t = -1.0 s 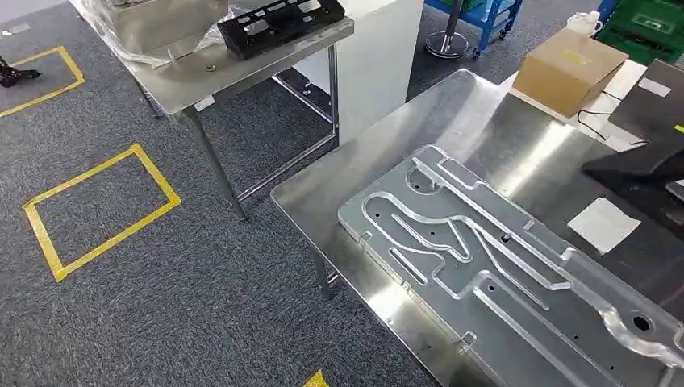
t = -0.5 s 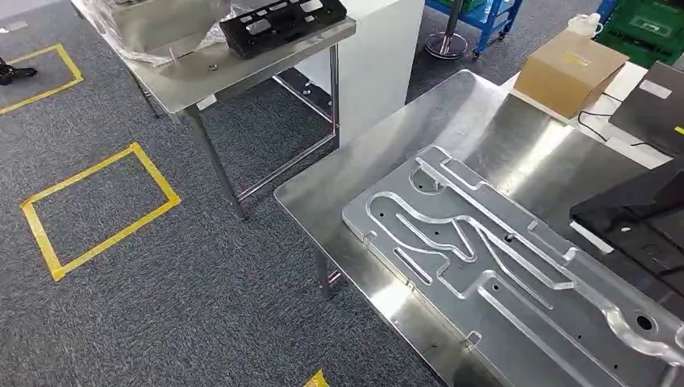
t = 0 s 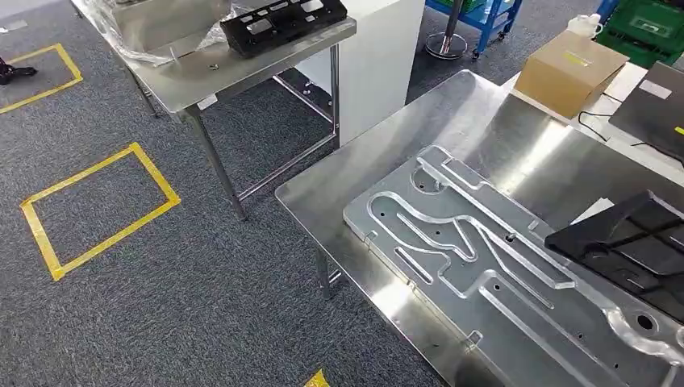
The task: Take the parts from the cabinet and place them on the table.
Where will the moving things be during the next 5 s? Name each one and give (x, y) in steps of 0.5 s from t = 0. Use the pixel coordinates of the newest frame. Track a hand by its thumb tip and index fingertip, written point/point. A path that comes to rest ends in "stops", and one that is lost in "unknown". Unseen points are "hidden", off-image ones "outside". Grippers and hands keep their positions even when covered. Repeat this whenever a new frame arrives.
black plastic panel: (652, 260) (612, 241) (556, 237) (541, 237) (531, 237) (547, 232) (592, 204) (622, 185) (602, 196) stops
right robot hand: outside outside (477, 188)/(481, 214) (468, 192)/(466, 196) (463, 196)/(456, 182) (470, 203)/(464, 183) outside outside outside outside outside

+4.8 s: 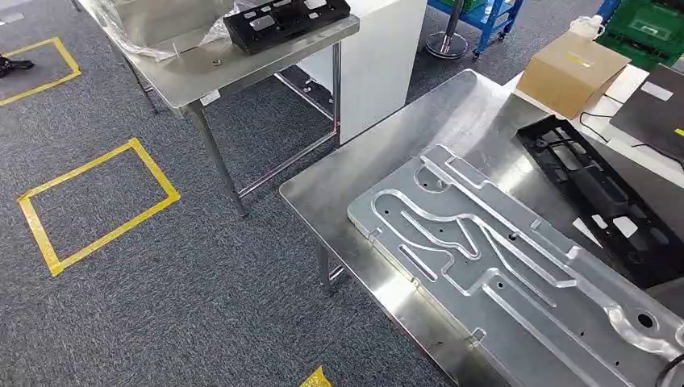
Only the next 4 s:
black plastic panel: (602, 198) (602, 198) (593, 186) (574, 161) (552, 133) (548, 112) (547, 96) (542, 93) (542, 93)
right robot hand: outside (657, 226)/(680, 244) (654, 238)/(680, 254) outside outside outside (629, 312)/(657, 261) (614, 315)/(636, 267) (608, 316)/(627, 270)

